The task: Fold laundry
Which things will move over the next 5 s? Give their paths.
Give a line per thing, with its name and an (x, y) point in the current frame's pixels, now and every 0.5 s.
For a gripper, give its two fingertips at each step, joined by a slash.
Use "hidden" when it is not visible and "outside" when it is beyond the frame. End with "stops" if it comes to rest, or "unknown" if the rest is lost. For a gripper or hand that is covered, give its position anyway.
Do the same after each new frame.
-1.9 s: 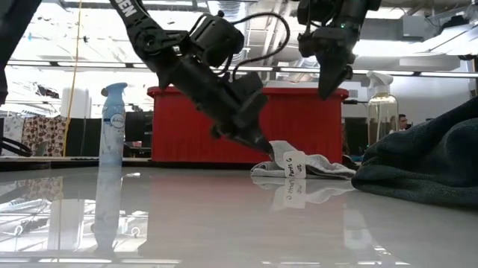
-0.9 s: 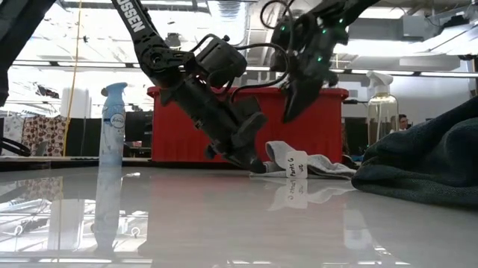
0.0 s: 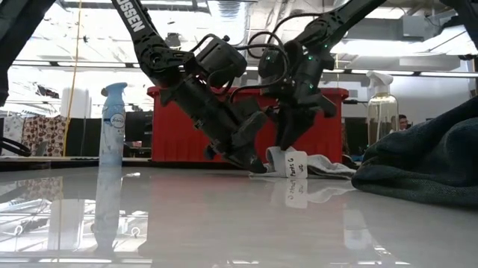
light gray pants: (302, 164) (304, 162) (315, 162) (325, 162) (325, 165) (325, 165) (325, 165) (325, 166) (329, 162) (332, 166) (332, 170)
robot's left gripper: (263, 174)/(263, 174) (257, 179)/(257, 179) (255, 181)/(255, 181) (252, 185)/(252, 185) (252, 187)/(252, 187) stops
robot's right gripper: (283, 148)/(277, 148) (293, 138)/(293, 138) (342, 127)/(342, 127) (364, 144)/(363, 145) (377, 134)/(376, 135) (344, 114)/(335, 116) (358, 147)/(330, 148) (356, 159)/(340, 160) (379, 142)/(373, 144) (419, 119)/(408, 125) (371, 139)/(360, 145)

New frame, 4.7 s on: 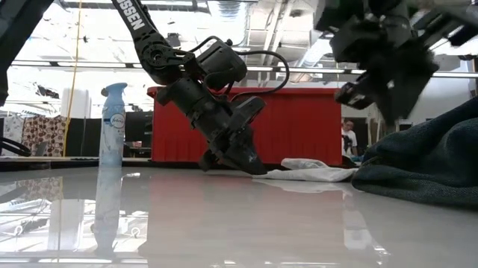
light gray pants: (332, 170) (332, 170) (333, 170) (334, 170) (339, 170) (344, 170) (346, 170) (346, 171) (341, 166) stops
robot's left gripper: (254, 189)/(254, 189) (257, 186)/(257, 186) (260, 184)/(260, 184) (261, 183)/(261, 183) (278, 107)/(278, 107) (287, 123)/(287, 123) (299, 150)/(299, 150) (297, 157)/(297, 157) (287, 178)/(287, 178) (280, 182)/(280, 182) (280, 183)/(280, 183)
robot's right gripper: (408, 119)/(394, 126) (378, 156)/(363, 158) (393, 193)/(376, 186) (392, 190)/(392, 190) (412, 179)/(411, 179) (425, 180)/(424, 180) (422, 179)/(421, 179) (422, 179)/(421, 179) (425, 162)/(424, 162) (374, 110)/(374, 110) (381, 137)/(381, 138)

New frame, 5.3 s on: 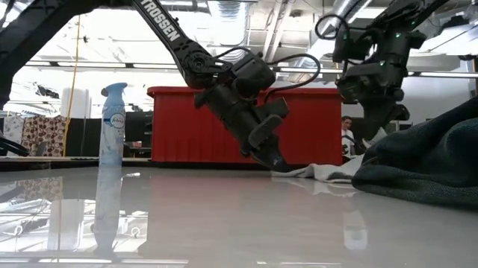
light gray pants: (342, 164) (335, 163) (337, 165) (340, 167) (340, 167) (340, 167) (340, 167) (341, 167) (341, 167) (337, 163) (332, 159)
robot's right gripper: (368, 139)/(369, 140) (353, 141)/(354, 141) (351, 168)/(357, 170) (352, 153)/(362, 155) (354, 135)/(357, 139) (412, 139)/(393, 140) (430, 170)/(404, 167) (427, 185)/(414, 184) (415, 168)/(414, 168) (370, 139)/(369, 139) (322, 131)/(322, 131)

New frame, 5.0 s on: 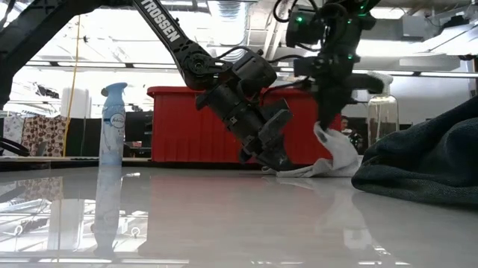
light gray pants: (332, 159) (326, 159) (323, 160) (323, 163) (323, 163) (323, 164) (323, 164) (323, 164) (322, 166) stops
robot's left gripper: (290, 180)/(290, 180) (295, 175)/(295, 175) (295, 175)/(295, 175) (294, 176)/(294, 176) (295, 175)/(295, 175) (295, 175)/(295, 175) (296, 175)/(296, 175) (296, 174)/(296, 174) (298, 147)/(298, 147) (295, 119)/(295, 119) (306, 143)/(306, 143)
robot's right gripper: (322, 131)/(322, 131) (292, 122)/(292, 122) (285, 123)/(285, 123) (284, 147)/(282, 146) (279, 144)/(277, 143) (280, 140)/(276, 139) (328, 136)/(328, 136) (334, 154)/(334, 154) (336, 160)/(336, 160) (335, 166)/(335, 166) (335, 166)/(335, 166)

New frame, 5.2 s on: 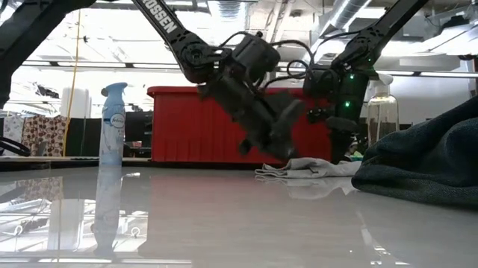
light gray pants: (322, 168) (315, 168) (300, 168) (292, 168) (284, 168) (282, 168) (283, 168) (287, 168) (294, 168) (298, 163) (301, 159)
robot's left gripper: (300, 162)/(300, 162) (275, 183)/(275, 183) (245, 188)/(245, 188) (245, 147)/(245, 147) (283, 125)/(283, 125) (283, 160)/(283, 160) (282, 172)/(282, 172) (288, 172)/(288, 172) (282, 125)/(282, 125) (274, 158)/(274, 158) (277, 175)/(277, 175)
robot's right gripper: (333, 165)/(333, 165) (317, 137)/(317, 137) (352, 135)/(354, 136) (338, 146)/(353, 155) (322, 163)/(339, 173) (320, 178)/(339, 186) (321, 178)/(335, 182) (324, 179)/(325, 179) (337, 171)/(338, 171) (343, 155)/(343, 155) (330, 144)/(331, 145)

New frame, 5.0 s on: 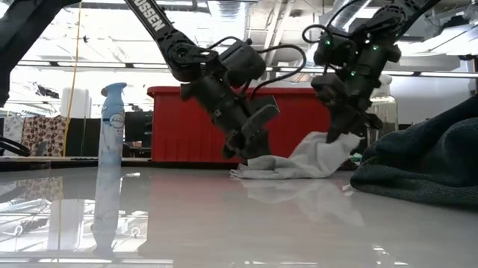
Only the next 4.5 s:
light gray pants: (301, 159) (294, 154) (290, 153) (292, 155) (294, 153) (295, 154) (292, 158) (291, 158) stops
robot's left gripper: (277, 175)/(277, 175) (281, 170)/(281, 170) (285, 159)/(285, 159) (256, 163)/(256, 163) (260, 180)/(260, 180) (272, 176)/(272, 176) (273, 174)/(273, 174) (275, 172)/(275, 172) (277, 170)/(277, 170) (276, 168)/(276, 168)
robot's right gripper: (330, 144)/(331, 145) (317, 132)/(318, 132) (310, 129)/(311, 129) (315, 132)/(316, 133) (314, 131)/(314, 132) (305, 130)/(306, 130) (291, 139)/(291, 139) (286, 135)/(291, 140) (274, 123)/(284, 136) (275, 122)/(283, 134)

